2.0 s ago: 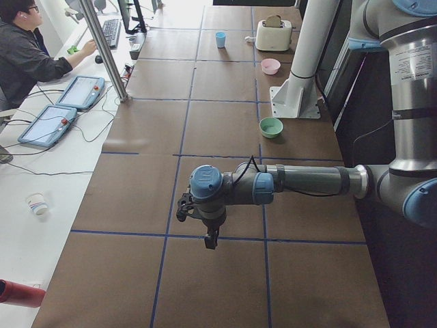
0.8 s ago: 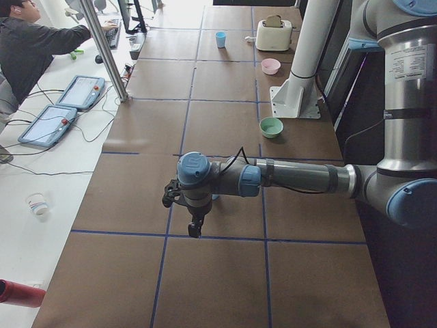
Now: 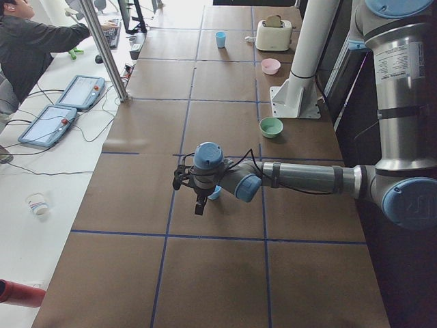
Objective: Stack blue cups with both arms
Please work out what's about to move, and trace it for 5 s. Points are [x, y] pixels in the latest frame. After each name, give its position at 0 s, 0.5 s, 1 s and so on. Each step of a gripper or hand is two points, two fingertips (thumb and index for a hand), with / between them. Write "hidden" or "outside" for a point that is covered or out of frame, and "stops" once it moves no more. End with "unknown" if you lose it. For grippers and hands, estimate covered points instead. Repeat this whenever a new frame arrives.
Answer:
light blue cup: [213, 191] [212, 191] [211, 189] [210, 182] [209, 176] [211, 153] [215, 126] [218, 98] [219, 93] stops
person's hand: [110, 24]/[117, 25] [100, 38]/[107, 40] [93, 49]/[100, 51] [95, 51]/[102, 53] [97, 54]/[104, 56] [80, 58]/[86, 59] [58, 63]/[62, 62] [35, 68]/[38, 65] outside outside outside
robot's left gripper: [201, 211]/[206, 191] [210, 208]/[211, 188] [214, 205]/[215, 186] [213, 201]/[213, 192] [211, 186]/[211, 185] [201, 150]/[201, 149] [211, 103]/[211, 102] [221, 93]/[221, 93] [221, 98]/[221, 95] [219, 97]/[218, 86] [210, 114]/[214, 102]

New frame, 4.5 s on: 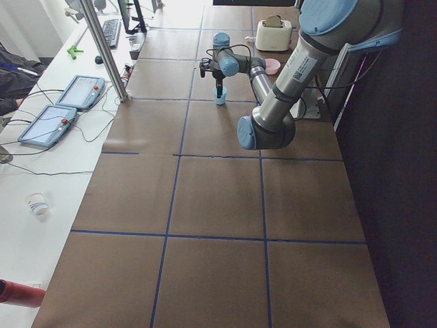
robot's left gripper: [220, 97]/[218, 86] [211, 112]/[214, 100] [194, 162]/[202, 146] [205, 229]/[212, 205] [219, 246]/[224, 220] stops
robot's right gripper: [235, 1]/outside [234, 1]/outside [233, 2]/outside [229, 4]/outside [224, 17]/[224, 12] [223, 27]/[223, 21] [222, 32]/[221, 27] [221, 37]/[220, 31] [222, 38]/[222, 35] [221, 36]/[221, 36] [216, 40]/[216, 40]

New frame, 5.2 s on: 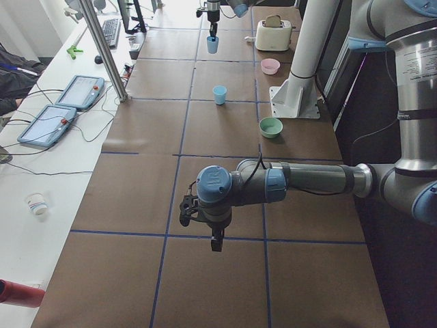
light blue cup: [212, 44] [216, 60] [219, 75] [221, 86] [220, 92] stops
robot's right gripper: [215, 43]/[215, 43] [217, 62]/[217, 61] [222, 76]/[222, 76] [226, 80]/[226, 80] [221, 80]/[225, 74] [205, 58]/[208, 50] [206, 26]/[205, 20] [222, 7]/[219, 2] [234, 4]/outside stops

